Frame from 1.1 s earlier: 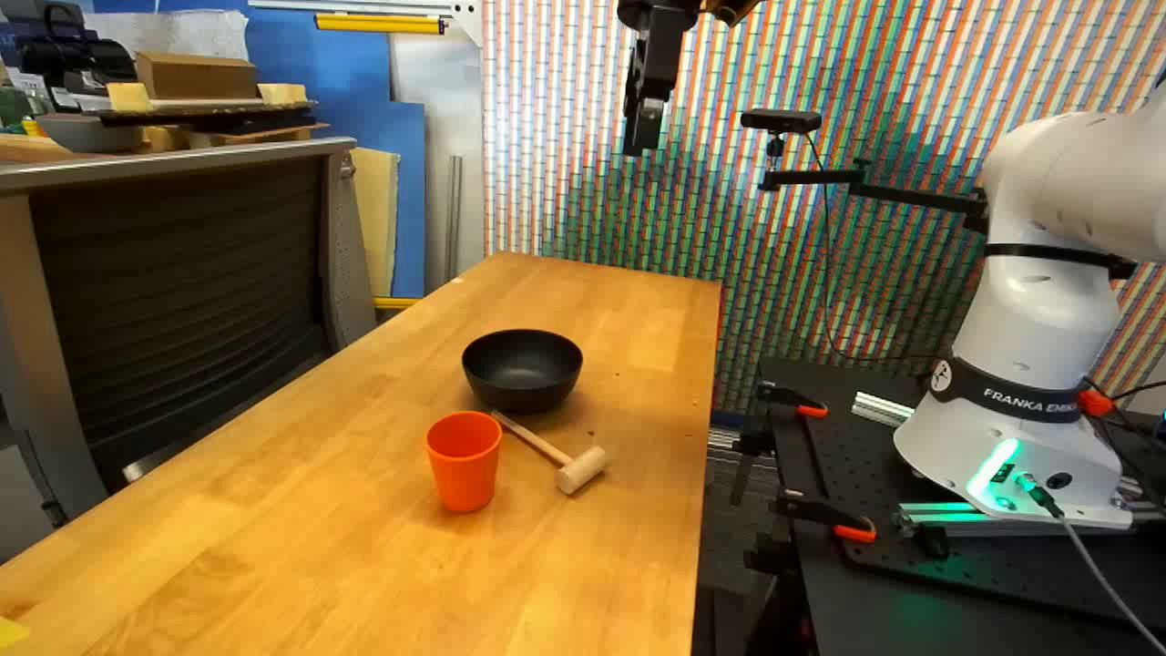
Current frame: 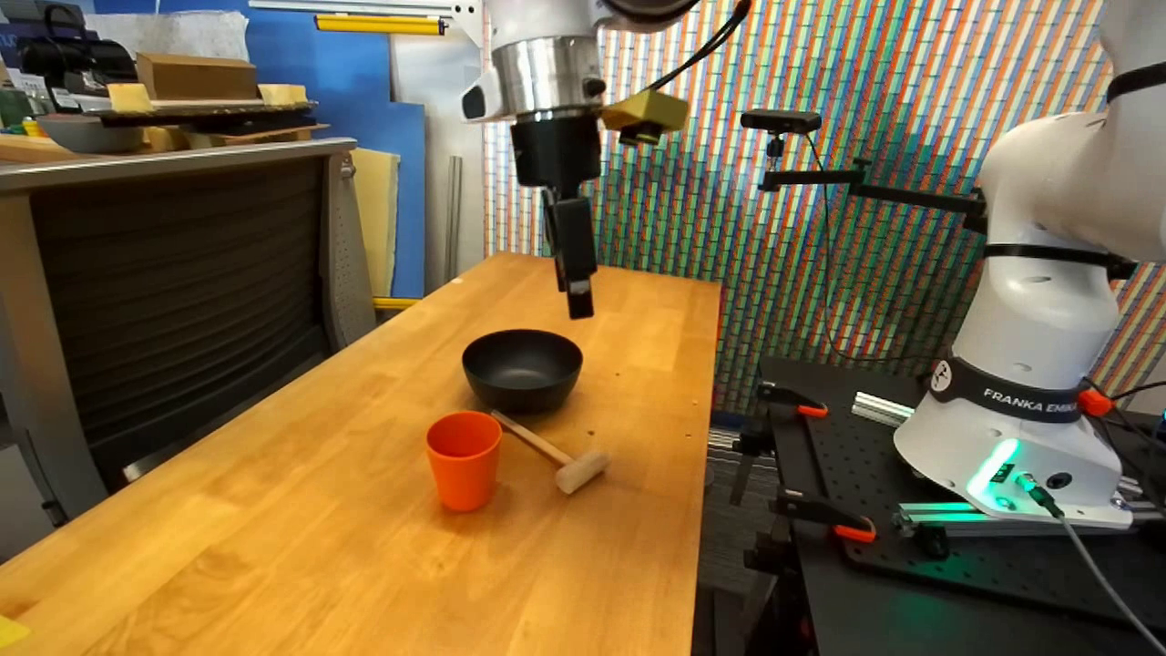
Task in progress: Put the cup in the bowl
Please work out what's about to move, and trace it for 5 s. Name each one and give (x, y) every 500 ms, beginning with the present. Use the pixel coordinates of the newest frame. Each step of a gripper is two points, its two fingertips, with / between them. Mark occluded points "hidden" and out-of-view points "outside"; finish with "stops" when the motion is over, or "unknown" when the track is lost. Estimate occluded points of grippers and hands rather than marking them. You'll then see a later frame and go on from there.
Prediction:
orange cup: (465, 461) (465, 461) (465, 461) (466, 461) (467, 460) (462, 437) (476, 348) (508, 300) (536, 342) (540, 356) (542, 358)
gripper: (570, 288)/(583, 314) (494, 332)/(499, 374) (471, 350)/(471, 392) (478, 391)/(474, 434) (487, 429)/(484, 450) (478, 427)/(477, 430) (473, 314)/(472, 316) (539, 279)/(537, 281) (559, 328)/(558, 330) (561, 342)/(549, 354) (522, 252)/(493, 277)

